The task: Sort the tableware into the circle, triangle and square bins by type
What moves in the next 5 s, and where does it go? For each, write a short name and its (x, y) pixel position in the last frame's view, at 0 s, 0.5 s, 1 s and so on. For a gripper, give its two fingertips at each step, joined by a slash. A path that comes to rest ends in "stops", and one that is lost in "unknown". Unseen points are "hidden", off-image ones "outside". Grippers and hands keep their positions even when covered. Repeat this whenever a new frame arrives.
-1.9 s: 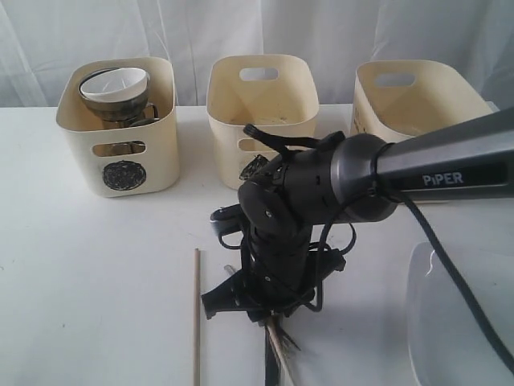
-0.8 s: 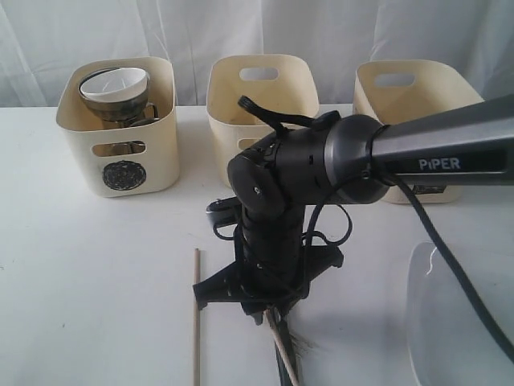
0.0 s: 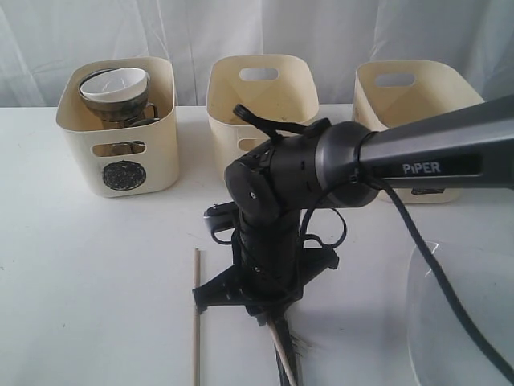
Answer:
wooden chopstick: (269, 316) (257, 281) (216, 60) (232, 64) (248, 67) (256, 74) (258, 130) (259, 144) hidden hidden (259, 144)
black robot gripper: (262, 324)/(275, 322) (254, 279)/(263, 277) (214, 53)/(221, 51) (230, 60)/(237, 59) (246, 68)/(252, 66) (253, 77)/(260, 75) (254, 60)/(274, 57) (313, 93)/(341, 82) (227, 239)/(257, 228) (178, 317)/(214, 306) (176, 354)/(207, 345)

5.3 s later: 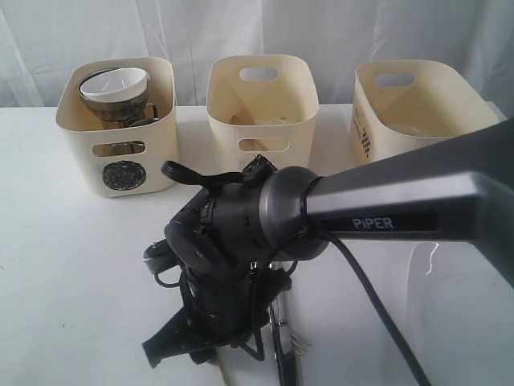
wooden chopstick: (204, 323) (216, 313) (231, 283) (259, 177) (279, 96) (266, 112) (259, 122) stops
metal table knife: (284, 325) (291, 324) (297, 323) stops
black robot gripper: (201, 361)/(215, 356) (213, 341)/(227, 336) (229, 300)/(241, 296) (257, 181)/(266, 179) (276, 80)/(285, 80) (260, 51)/(280, 51) (303, 83)/(327, 77) (367, 196)/(390, 184) (327, 281)/(356, 283) (284, 311)/(309, 313) (263, 322)/(289, 309)

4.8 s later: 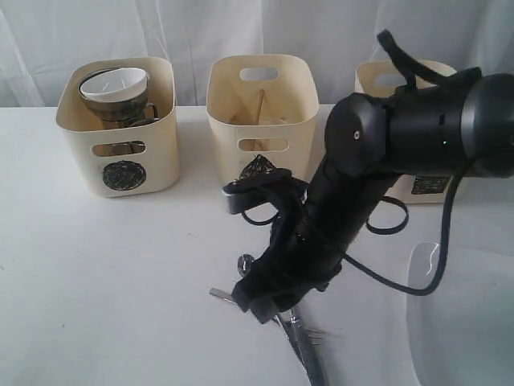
wooden chopstick: (259, 122) (259, 122) (259, 122) (259, 122) (259, 122) (259, 122) (259, 122) (259, 125) (263, 142) stops
metal spoon: (274, 310) (274, 310) (278, 314) (273, 297) (252, 224) (231, 121) hidden hidden (269, 137) stops
metal table knife: (297, 323) (297, 323) (300, 326) (311, 316) (327, 298) stops
metal fork: (267, 315) (267, 315) (270, 314) (264, 303) (248, 287) (247, 280) stops
black robot gripper: (263, 321)/(291, 306) (262, 323)/(286, 314) (267, 323)/(283, 315) (264, 298)/(274, 293) (247, 227)/(256, 222) (230, 128)/(237, 124) (244, 90)/(251, 87) (259, 74)/(269, 71) (245, 82)/(269, 79) (258, 84)/(292, 79) (276, 215)/(309, 209)

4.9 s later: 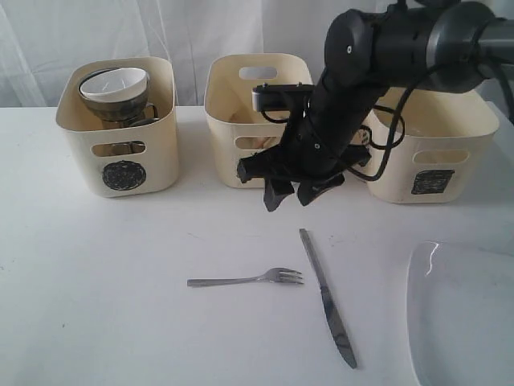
metal table knife: (327, 298) (327, 298) (327, 298) (328, 298) (331, 285) (314, 224) (263, 91) (258, 55) hidden hidden hidden
black robot gripper: (271, 210)/(304, 204) (296, 237)/(329, 228) (301, 260)/(333, 250) (303, 266)/(323, 259) (306, 250)/(315, 247) (293, 183)/(302, 181) (258, 51)/(266, 50) (258, 34)/(266, 34) (261, 43)/(275, 43) (266, 60)/(288, 60) (290, 142)/(314, 135)

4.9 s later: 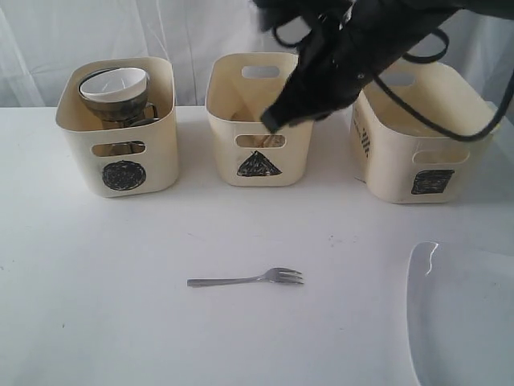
metal fork: (247, 279) (247, 279) (247, 279) (247, 279) (248, 281) (244, 265) (204, 148) (220, 56) (253, 53) hidden hidden
black robot gripper: (293, 122)/(320, 117) (279, 220)/(293, 203) (269, 298)/(272, 272) (271, 299)/(276, 274) (271, 294)/(275, 278) (267, 272)/(269, 263) (229, 164)/(233, 156) (233, 84)/(239, 79) (256, 82)/(263, 78) (257, 99)/(274, 93) (311, 55)/(335, 51)

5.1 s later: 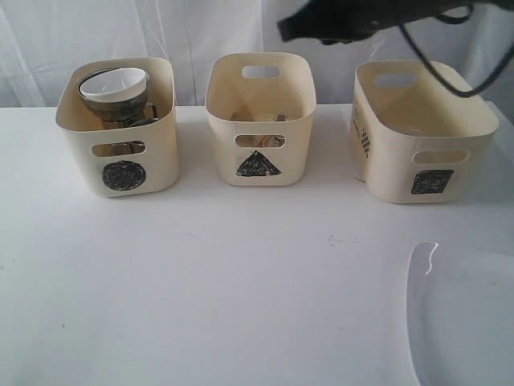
white square plate: (486, 326) (486, 326) (486, 326) (486, 326) (491, 323) (501, 318) (506, 314) (504, 315) (489, 320) (458, 329) (443, 328)

